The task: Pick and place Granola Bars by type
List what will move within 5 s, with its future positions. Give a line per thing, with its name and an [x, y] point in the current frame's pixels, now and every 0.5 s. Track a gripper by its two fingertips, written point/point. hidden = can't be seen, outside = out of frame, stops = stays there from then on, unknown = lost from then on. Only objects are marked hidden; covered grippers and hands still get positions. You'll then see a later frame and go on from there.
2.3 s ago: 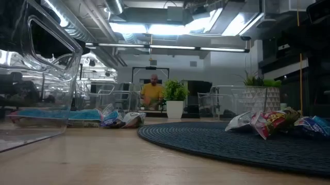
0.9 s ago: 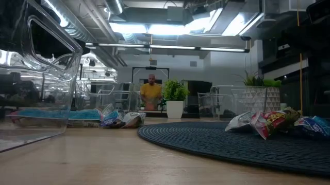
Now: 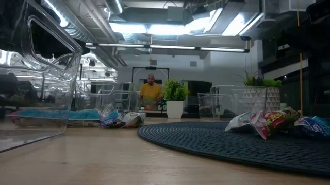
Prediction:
robot's left gripper: [90, 51]/[85, 46] [90, 51]/[85, 46] [90, 51]/[85, 46] [91, 50]/[87, 46] [91, 49]/[88, 45] [92, 49]/[88, 45] [93, 48]/[91, 42] [93, 48]/[91, 40] [92, 46]/[89, 37] [91, 45]/[88, 36] [88, 41]/[83, 32]
robot's right gripper: [286, 32]/[282, 34] [286, 32]/[282, 34] [286, 32]/[282, 34] [286, 32]/[282, 34] [286, 32]/[282, 34] [286, 32]/[282, 34] [286, 24]/[282, 27] outside outside [256, 9]/[228, 28] [260, 96]/[234, 102]

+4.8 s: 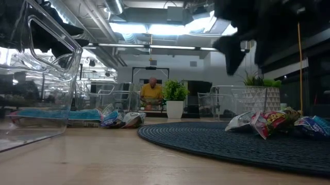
white granola bar: [246, 121] [244, 121] [238, 107] [231, 70] [223, 33] [228, 53] [232, 83] [231, 106] [230, 115] stops
robot's left gripper: [89, 42]/[84, 33] [88, 41]/[82, 32] [88, 41]/[82, 32] [87, 46]/[82, 37] [87, 47]/[82, 38] [88, 48]/[83, 39] [90, 50]/[86, 41] [91, 51]/[87, 43] [90, 51]/[86, 42] [89, 53]/[84, 44] [87, 52]/[83, 43]
robot's right gripper: [257, 66]/[230, 77] [253, 129]/[231, 127] [231, 106]/[228, 107] outside [210, 20]/[210, 21] [224, 55]/[224, 56] [227, 84]/[227, 84] [222, 81]/[223, 84] [230, 68]/[225, 73] [269, 47]/[253, 55] [288, 90]/[265, 97]

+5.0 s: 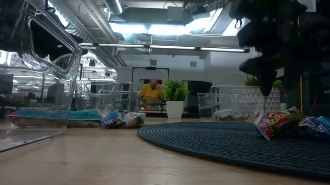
white and brown granola bar: [288, 117] [288, 117] [287, 118] [272, 97] [244, 57] [216, 4] [219, 14] [222, 44] [222, 76] [224, 95] [225, 115]
robot's left gripper: [87, 52]/[83, 43] [87, 52]/[83, 43] [89, 53]/[85, 44] [89, 53]/[85, 44] [89, 53]/[85, 44] [89, 53]/[85, 44] [88, 52]/[83, 44] [88, 52]/[84, 45] [90, 53]/[87, 46] stops
robot's right gripper: [288, 90]/[265, 97] [291, 114]/[265, 114] [300, 130]/[271, 129] [292, 125]/[290, 125] [243, 62]/[241, 63] outside [218, 21]/[218, 22] [223, 47]/[223, 47] [222, 81]/[222, 81] [228, 100]/[228, 100] [227, 98]/[228, 98]

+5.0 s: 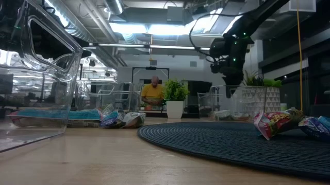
red granola bar: [278, 123] [278, 123] [278, 123] [278, 123] [278, 123] [278, 123] [275, 116] [271, 84] hidden hidden hidden
robot's left gripper: [91, 53]/[89, 46] [91, 53]/[89, 46] [91, 53]/[89, 46] [91, 53]/[88, 46] [87, 51]/[82, 43] [87, 51]/[82, 43] [87, 51]/[82, 43] [87, 51]/[82, 43] [89, 20]/[83, 9] outside outside
robot's right gripper: [227, 98]/[228, 98] [217, 65]/[217, 66] [235, 4]/[227, 10] [261, 4]/[245, 12] [281, 47]/[245, 68] [297, 121]/[254, 120] [282, 138]/[259, 134] [254, 70]/[251, 71] outside outside outside

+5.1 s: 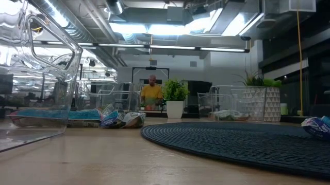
red granola bar: hidden hidden hidden hidden hidden hidden [125, 41] [122, 70] [119, 97] [118, 114] [118, 114]
robot's left gripper: outside outside outside outside outside [127, 19]/[127, 19] [127, 56]/[127, 56] [118, 80]/[118, 80] [114, 83]/[116, 83] [111, 70]/[115, 68] [105, 38]/[107, 36]
robot's right gripper: outside outside outside outside outside outside outside/[191, 0] [204, 8]/[200, 15] [212, 26]/[206, 31] [226, 41]/[218, 45] [306, 23]/[272, 35]

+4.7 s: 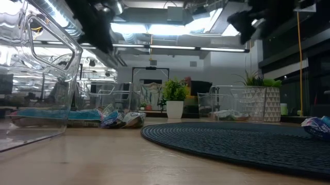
blue granola bar: [321, 127] [321, 127] [321, 127] [321, 127] [321, 125] [302, 96] [217, 25] [206, 16] [194, 6] stops
round dark blue placemat: [260, 142] [260, 142] [260, 142] [260, 142] [262, 142] [267, 144] stops
robot's left gripper: [108, 52]/[112, 49] [103, 35]/[106, 32] [104, 35]/[106, 32] [104, 35]/[106, 32] [106, 33]/[108, 30] [106, 33]/[108, 30] [116, 30]/[118, 26] outside outside outside outside
robot's right gripper: [260, 39]/[241, 45] [312, 32]/[278, 47] outside/[288, 83] outside/[295, 119] outside/[309, 137] [328, 110]/[322, 110] [208, 27]/[207, 29] outside outside outside outside

